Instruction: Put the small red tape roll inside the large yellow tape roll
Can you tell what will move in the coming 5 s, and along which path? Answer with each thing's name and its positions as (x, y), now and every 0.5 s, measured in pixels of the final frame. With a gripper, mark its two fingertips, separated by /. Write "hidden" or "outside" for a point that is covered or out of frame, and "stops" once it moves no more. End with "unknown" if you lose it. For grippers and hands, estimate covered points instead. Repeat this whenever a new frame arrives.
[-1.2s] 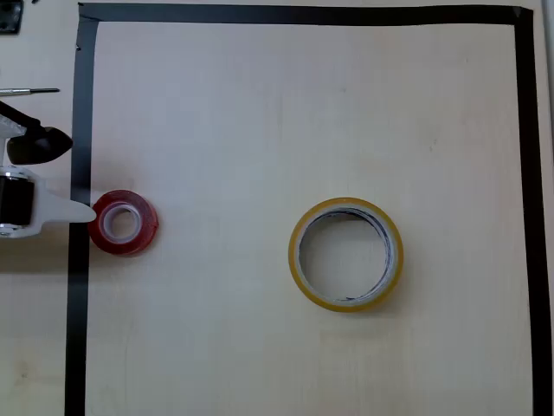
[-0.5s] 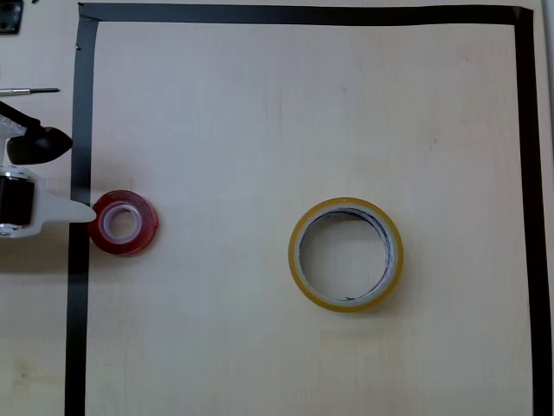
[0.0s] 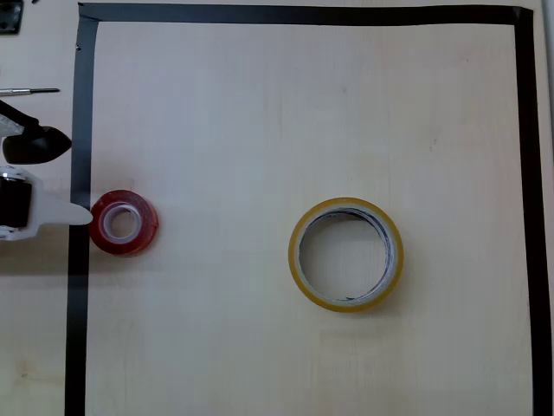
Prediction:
small red tape roll: (124, 223) (124, 223) (124, 223) (124, 223) (124, 223) (123, 221) (122, 220) (122, 204) (198, 228) (288, 254) (335, 259)
gripper: (90, 213)/(90, 213) (82, 209)/(82, 209) (83, 208)/(83, 208) (103, 225)/(122, 229) (120, 218)/(141, 222) (129, 217)/(152, 220) (135, 217)/(145, 219) (124, 208)/(134, 209) (209, 218)/(220, 219) (313, 262)/(322, 265) (359, 265)/(369, 268)

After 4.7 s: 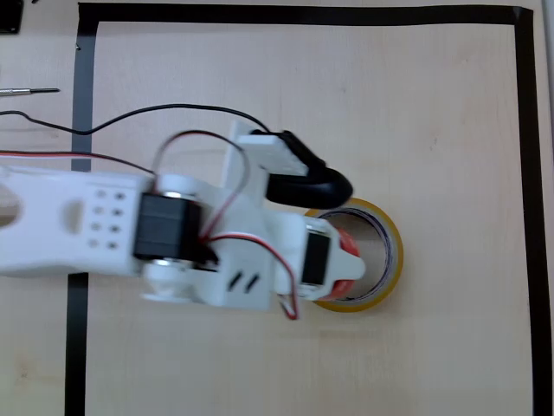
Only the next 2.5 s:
small red tape roll: (324, 263) (343, 257) (336, 257) stops
gripper: (346, 267)/(355, 270) (367, 259)/(377, 261) (361, 241)/(380, 245) (271, 221)/(277, 222) (113, 203)/(113, 203) (91, 213)/(91, 213)

